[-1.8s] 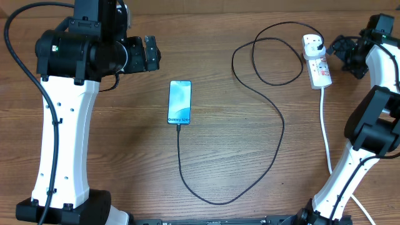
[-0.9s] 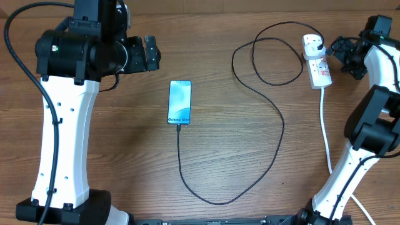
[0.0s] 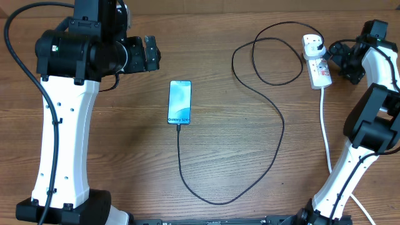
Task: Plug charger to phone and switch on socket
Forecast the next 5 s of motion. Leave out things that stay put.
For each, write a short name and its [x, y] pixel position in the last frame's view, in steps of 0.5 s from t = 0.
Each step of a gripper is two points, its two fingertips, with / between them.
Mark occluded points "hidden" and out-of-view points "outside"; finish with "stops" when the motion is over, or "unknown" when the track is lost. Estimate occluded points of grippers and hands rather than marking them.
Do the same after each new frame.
robot's right gripper: [325, 58]/[346, 74] [325, 59]/[345, 76] [324, 60]/[344, 76] [324, 60]/[344, 77] [306, 67]/[329, 81] [306, 71]/[330, 85] [318, 47]/[351, 62] [319, 90]/[357, 102] [325, 117]/[367, 126] [342, 111]/[390, 116] [304, 110]/[344, 105]

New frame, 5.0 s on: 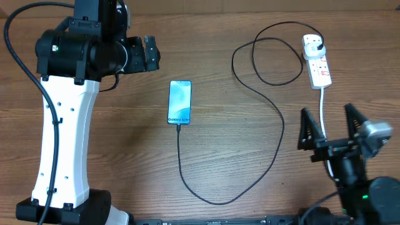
robot's left gripper: [118, 63]/[155, 57] [118, 63]/[155, 57] [118, 63]/[155, 57] [118, 63]/[155, 57] [103, 66]/[143, 64] [90, 92]/[127, 86] [96, 124]/[129, 118] [98, 136]/[131, 130] stops
robot's right gripper: [304, 110]/[344, 105] [280, 127]/[313, 119] [269, 133]/[299, 124] stops

